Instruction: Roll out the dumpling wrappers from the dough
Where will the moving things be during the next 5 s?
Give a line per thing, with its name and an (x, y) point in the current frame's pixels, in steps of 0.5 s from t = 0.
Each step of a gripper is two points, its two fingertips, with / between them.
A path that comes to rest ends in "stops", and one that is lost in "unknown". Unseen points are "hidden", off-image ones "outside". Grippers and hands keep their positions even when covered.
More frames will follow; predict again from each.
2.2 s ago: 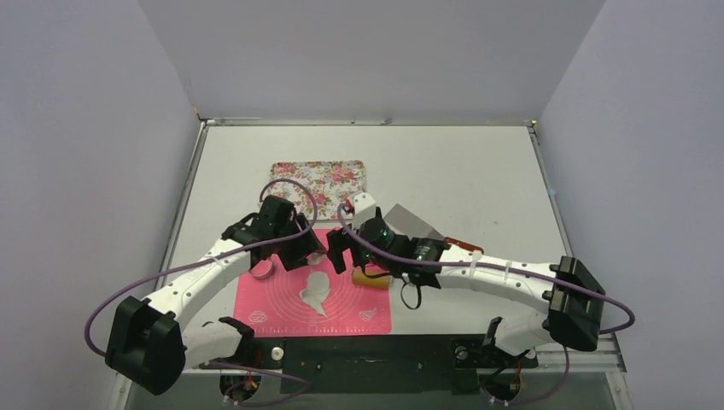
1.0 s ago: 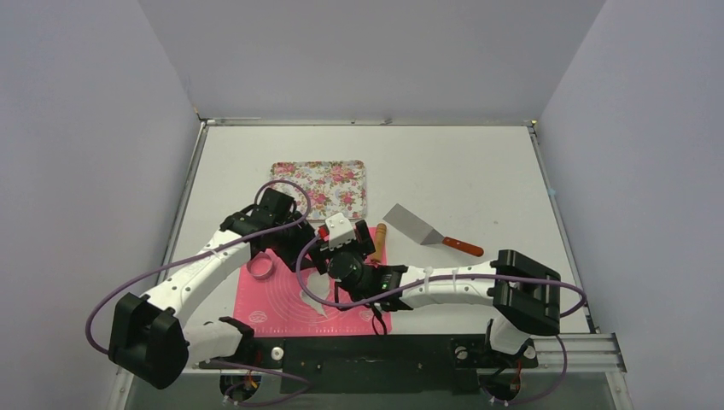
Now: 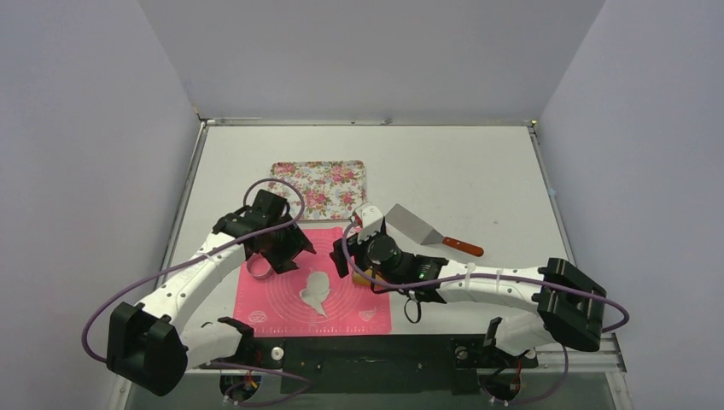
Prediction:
left gripper: (296, 268)/(315, 251) (277, 302)/(295, 284) (288, 302)/(303, 288) (300, 301)/(311, 292) (308, 304)/(316, 298) (314, 312)/(322, 307) (310, 308)/(318, 301) (304, 300)/(310, 293) (302, 301)/(309, 295) (302, 303)/(310, 297) (312, 308)/(320, 302)
right gripper: (342, 275)/(336, 243) (330, 285)/(319, 269) (334, 288)/(323, 273) (338, 290)/(327, 276) (334, 293)/(322, 275) (338, 290)/(326, 271) (340, 292)/(327, 275) (325, 284)/(312, 272) (315, 280)/(305, 273) (313, 285)/(304, 280) (313, 287)/(304, 282)

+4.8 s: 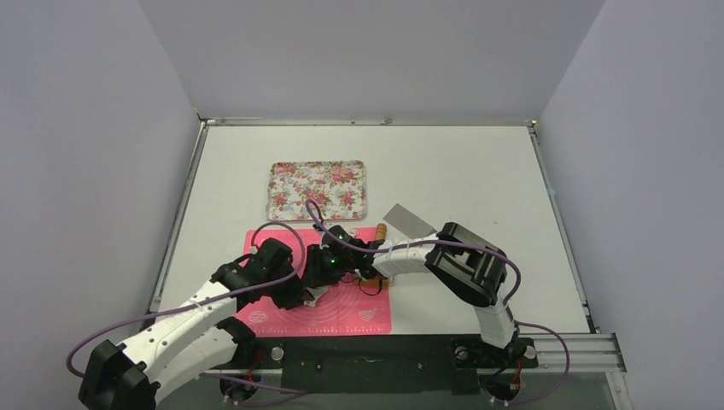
flat white dough wrapper: (316, 291) hidden hidden (313, 302) (313, 303) (313, 304) (313, 302) (312, 303) (311, 306) (313, 305) hidden
ragged white dough scrap: (309, 301) (327, 312) (328, 316) (310, 324) (301, 327) (298, 326) (301, 324) (301, 324) (298, 323) (311, 317) (334, 317)
left gripper: (304, 305)/(312, 298) (325, 314)/(332, 309) (326, 319)/(332, 314) (306, 331)/(313, 325) (296, 335)/(303, 329) (293, 334)/(301, 327) (297, 330)/(305, 324) (296, 330)/(305, 323) (293, 329)/(302, 322) (306, 319)/(312, 314) (328, 319)/(334, 315)
right gripper: (313, 287)/(304, 282) (314, 286)/(305, 280) (318, 279)/(308, 274) (312, 295)/(302, 291) (307, 304)/(299, 300) (304, 307)/(296, 305) (306, 299)/(297, 296) (307, 297)/(298, 295) (304, 308)/(294, 306) (306, 309)/(297, 306) (313, 300)/(304, 296)

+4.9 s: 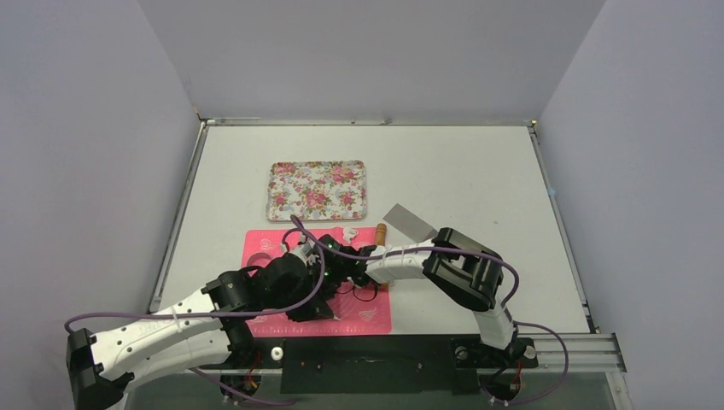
ragged white dough scrap: (334, 317) (337, 318) (327, 320) (314, 322) (306, 322) (301, 321) (298, 319) (293, 316) (297, 318) (300, 320) (302, 321)
left gripper: (328, 319)/(334, 315) (331, 320)/(337, 316) (321, 323)/(327, 317) (307, 324)/(319, 314) (298, 323)/(315, 308) (292, 321)/(312, 304) (289, 324)/(307, 305) (283, 321)/(303, 303) (287, 319)/(310, 306) (290, 318)/(316, 309) (292, 318)/(317, 312)
right gripper: (312, 302)/(303, 298) (317, 286)/(308, 281) (318, 277)/(309, 272) (324, 294)/(313, 283) (333, 315)/(319, 296) (333, 328)/(318, 306) (324, 331)/(309, 313) (331, 324)/(317, 305) (346, 313)/(332, 293) (362, 302)/(347, 281) (360, 299)/(347, 280)

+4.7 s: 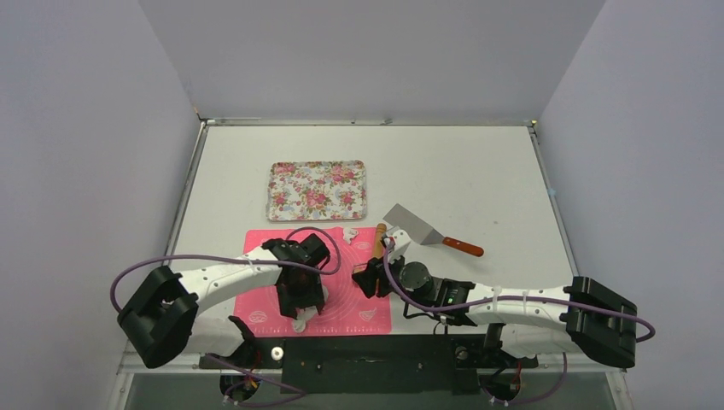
ragged white dough scrap: (302, 321) (301, 322) (301, 324) (300, 325) (291, 324) (282, 323) (271, 319) (247, 293) (223, 268) (202, 241) (237, 233)
left gripper: (292, 317)/(319, 310) (292, 318)/(315, 313) (292, 319)/(312, 315) (292, 321)/(308, 317) (283, 320)/(298, 317) (274, 320)/(289, 316) (263, 316)/(276, 312) (237, 292)/(247, 288) (212, 269)/(218, 263) (192, 244)/(197, 236) (230, 237)/(239, 226)
right gripper: (369, 297)/(354, 275) (353, 301)/(340, 284) (337, 306)/(326, 292) (320, 310)/(313, 301) (317, 306)/(309, 298) (314, 302)/(306, 295) (312, 298)/(304, 292) (316, 300)/(308, 294) (321, 302)/(313, 296) (324, 302)/(316, 295) (335, 290)/(326, 279)

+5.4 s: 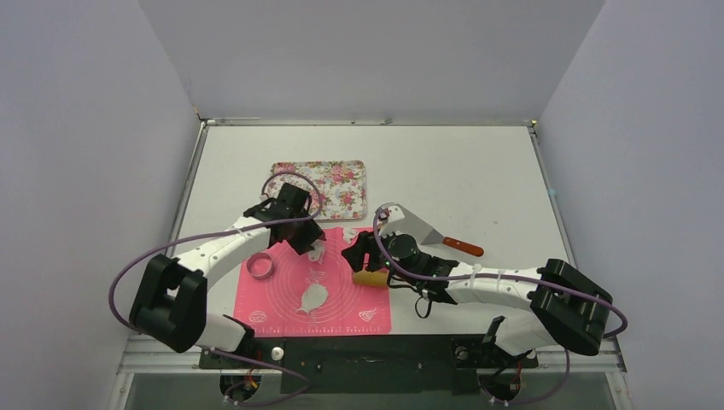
ragged white dough scrap: (317, 250) (334, 246) (344, 240) hidden hidden hidden (355, 256) stops
left gripper: (309, 251)/(324, 239) (325, 248)/(342, 233) (336, 249)/(348, 236) (318, 254)/(335, 240) (314, 255)/(333, 241) (324, 255)/(341, 243) (330, 260)/(347, 249) (309, 238)/(327, 224) (276, 250)/(293, 236) (266, 266)/(284, 252) (266, 274)/(284, 258)
right gripper: (355, 271)/(343, 251) (351, 268)/(341, 250) (351, 266)/(343, 248) (355, 263)/(347, 244) (350, 269)/(339, 254) (350, 269)/(337, 257) (356, 259)/(344, 247) (430, 235)/(440, 238) (476, 233)/(491, 247) (464, 237)/(479, 254) (454, 233)/(466, 249)

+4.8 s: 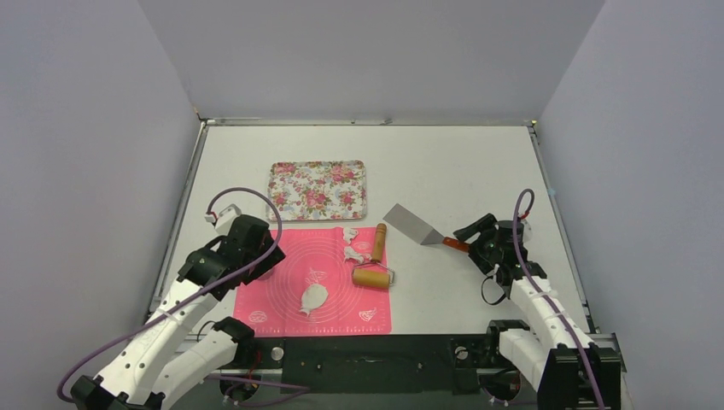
metal spatula with wooden handle: (428, 231) (424, 230) (421, 228) (417, 226) (424, 215) (397, 253) (374, 280) (368, 285) stops
left gripper: (267, 272)/(285, 256) (265, 276)/(284, 260) (264, 278)/(284, 262) (264, 281)/(285, 265) (265, 282)/(287, 266) (268, 288)/(292, 272) (274, 297)/(296, 279) (275, 300)/(298, 281) stops
right gripper: (455, 233)/(471, 253) (453, 232)/(462, 246) (450, 233)/(457, 245) (447, 233)/(453, 243) (455, 224)/(458, 233) (429, 247)/(432, 256) (401, 262)/(406, 269) (393, 265)/(399, 273) (391, 267)/(397, 275) stops

